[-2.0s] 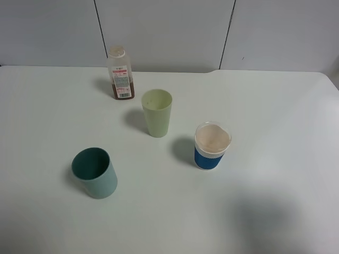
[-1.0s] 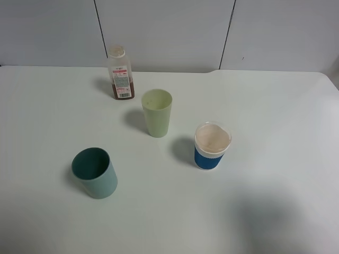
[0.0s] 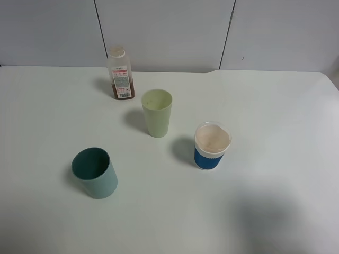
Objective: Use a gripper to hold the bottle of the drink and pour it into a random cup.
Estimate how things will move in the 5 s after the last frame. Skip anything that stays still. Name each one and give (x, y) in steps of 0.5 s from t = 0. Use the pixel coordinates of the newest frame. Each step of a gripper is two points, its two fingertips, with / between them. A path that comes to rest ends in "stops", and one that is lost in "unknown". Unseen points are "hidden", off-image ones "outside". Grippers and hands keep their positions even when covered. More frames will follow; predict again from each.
black robot gripper: outside outside outside outside outside outside (48, 83)/(42, 77) (61, 87)/(54, 80) (78, 93)/(70, 84) (91, 98)/(81, 89) (98, 100)/(85, 90)

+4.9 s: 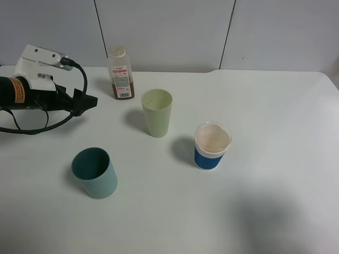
clear plastic drink bottle: (121, 74) (121, 74) (121, 74) (121, 74) (121, 74) (123, 75) (124, 75) (122, 62) (117, 50) (111, 42) (106, 44)
black robot gripper: (97, 102)/(85, 93) (106, 92)/(87, 73) (117, 84)/(97, 63) (126, 82)/(110, 63) (137, 89)/(122, 72) (133, 87)/(123, 74) (131, 85)/(122, 74) (130, 73)/(121, 63) (125, 65)/(114, 54) (119, 62)/(106, 48) (114, 70)/(97, 50)

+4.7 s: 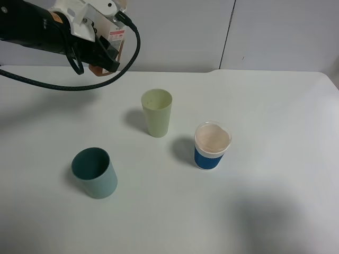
clear plastic drink bottle: (109, 39) (105, 46) (101, 53) (102, 63) (109, 76) (117, 88) (117, 88) (117, 86) (119, 84) (119, 83) (117, 79)
black robot gripper: (117, 61)/(103, 47) (112, 74)/(94, 52) (108, 87)/(85, 56) (107, 99)/(81, 58) (113, 111)/(84, 55) (118, 123)/(86, 53) (116, 123)/(90, 53) (112, 118)/(94, 51) (108, 114)/(100, 49) (107, 113)/(101, 48) (105, 108)/(100, 43)

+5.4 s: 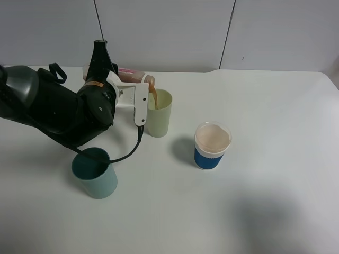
clear plastic drink bottle: (117, 78) (118, 77) (118, 74) (119, 72) (119, 71) (117, 67) (114, 62) (119, 60) (123, 58) (124, 58) (126, 57)
black robot gripper: (105, 108)/(101, 42) (105, 106)/(103, 41) (104, 104)/(103, 38) (104, 103)/(104, 36) (104, 101)/(105, 35) (101, 98)/(102, 32) (98, 93)/(99, 28) (99, 90)/(106, 25) (102, 88)/(110, 23) (103, 87)/(113, 23) (104, 86)/(116, 22)

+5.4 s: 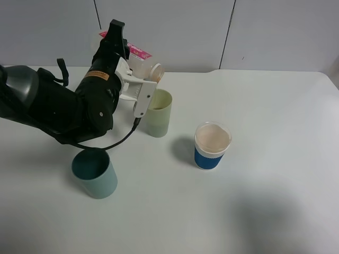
clear plastic drink bottle: (127, 56) (131, 57) (131, 58) (120, 43) (100, 30) (83, 38) (97, 58) (102, 75) (106, 85) (107, 88) (108, 90)
black robot gripper: (104, 86)/(118, 22) (120, 90)/(101, 23) (139, 98)/(86, 21) (131, 74)/(100, 34) (115, 50)/(100, 38) (95, 56)/(83, 45) (107, 70)/(95, 60) (112, 85)/(101, 75) (116, 94)/(103, 83) (117, 93)/(101, 81) (119, 93)/(99, 78)

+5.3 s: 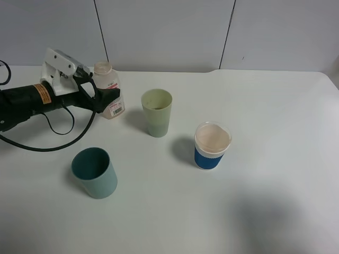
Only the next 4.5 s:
black robot gripper: (120, 93)/(98, 77) (87, 65)/(63, 54) outside outside outside outside outside outside outside outside

